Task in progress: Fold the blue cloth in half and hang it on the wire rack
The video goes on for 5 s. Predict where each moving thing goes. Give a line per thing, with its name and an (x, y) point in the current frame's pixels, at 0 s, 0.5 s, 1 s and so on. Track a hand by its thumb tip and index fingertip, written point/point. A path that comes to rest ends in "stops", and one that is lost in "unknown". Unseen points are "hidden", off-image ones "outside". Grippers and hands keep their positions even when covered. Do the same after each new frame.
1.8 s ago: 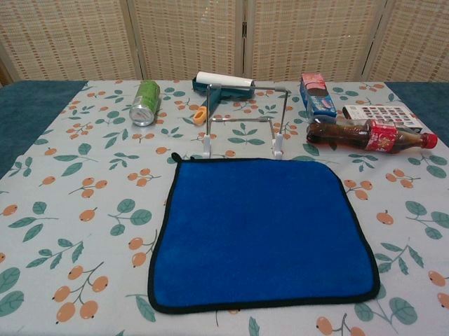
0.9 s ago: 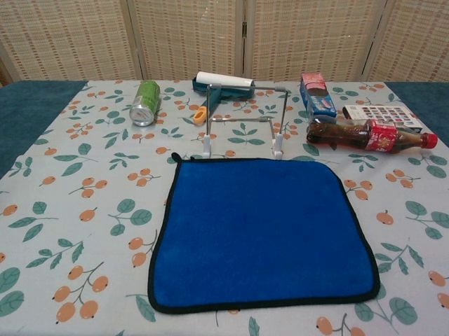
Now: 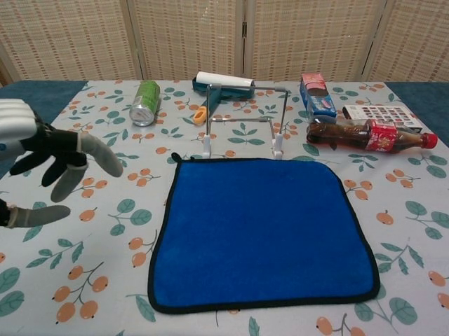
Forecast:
left robot hand: (68, 211)/(119, 174) (119, 267)/(169, 244) (138, 295)/(178, 280) (135, 302)/(173, 291) (146, 302)/(180, 290) (158, 301)/(187, 290) (172, 299)/(189, 293) (184, 291)/(194, 290) (189, 283)/(196, 283) (189, 279)/(196, 279) (189, 279)/(196, 279)
right robot hand: outside outside outside outside outside outside outside outside (426, 270)/(399, 245) (401, 289)/(371, 261) (390, 297)/(359, 269)

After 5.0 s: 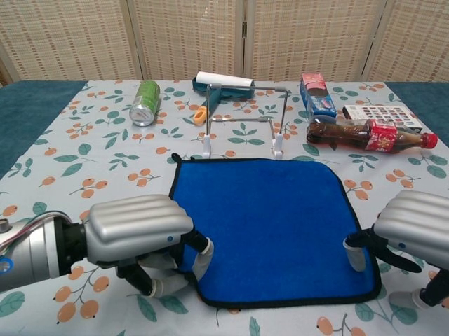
blue and grey cloth: (268, 231) (268, 230) (268, 230) (267, 229) (269, 231) (271, 236) (271, 223) (270, 215) (268, 210) (267, 206) (266, 202)
left robot hand: (189, 279)/(196, 279) (188, 276)/(195, 276) (187, 274)/(194, 274) (185, 269)/(192, 269) (175, 262)/(182, 264) (164, 269)/(171, 271) (183, 230)/(189, 230) (190, 203)/(196, 201) (189, 188)/(195, 184) (187, 179)/(193, 175) (184, 174)/(193, 163)
right robot hand: (390, 297)/(359, 269) (379, 294)/(351, 268) (372, 287)/(357, 269) (367, 281)/(364, 270) (374, 286)/(375, 274) (386, 290)/(389, 277) (373, 252)/(376, 240) (356, 224)/(361, 213) (342, 207)/(349, 197) (337, 199)/(344, 189) (333, 193)/(340, 184)

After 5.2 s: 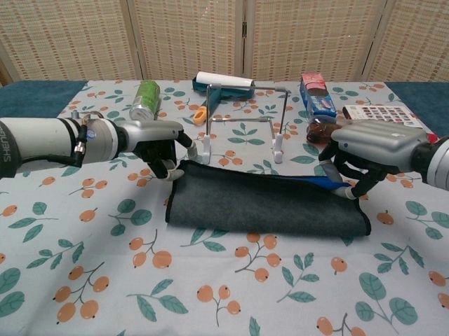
left robot hand: (183, 172)/(193, 158) (177, 172)/(200, 138) (161, 159)/(186, 116) (131, 139)/(152, 91) (79, 119)/(101, 73) (4, 116)/(27, 62) outside outside outside outside outside
right robot hand: (332, 191)/(339, 182) (328, 183)/(321, 167) (337, 183)/(312, 150) (357, 167)/(329, 129) (385, 171)/(351, 136) (404, 192)/(369, 164) (389, 207)/(355, 181) (364, 211)/(335, 190) (360, 212)/(333, 195) (354, 209)/(333, 195) (349, 204)/(329, 193)

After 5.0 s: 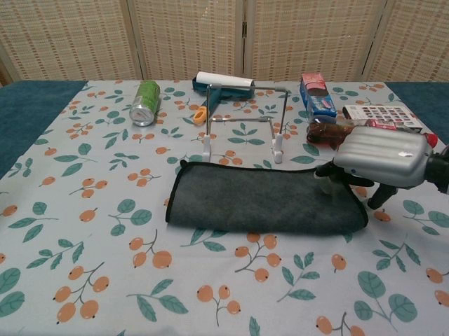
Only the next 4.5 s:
blue and grey cloth: (264, 199) (263, 198) (261, 181) (297, 97) (277, 71) (249, 73) (247, 83) (245, 110) (245, 116) (245, 116)
right robot hand: (349, 204)/(329, 193) (341, 201)/(328, 192) (335, 143)/(323, 132) (330, 21)/(320, 4) outside outside (252, 20)/(242, 7) (257, 36)/(242, 1) (282, 28)/(265, 0) outside

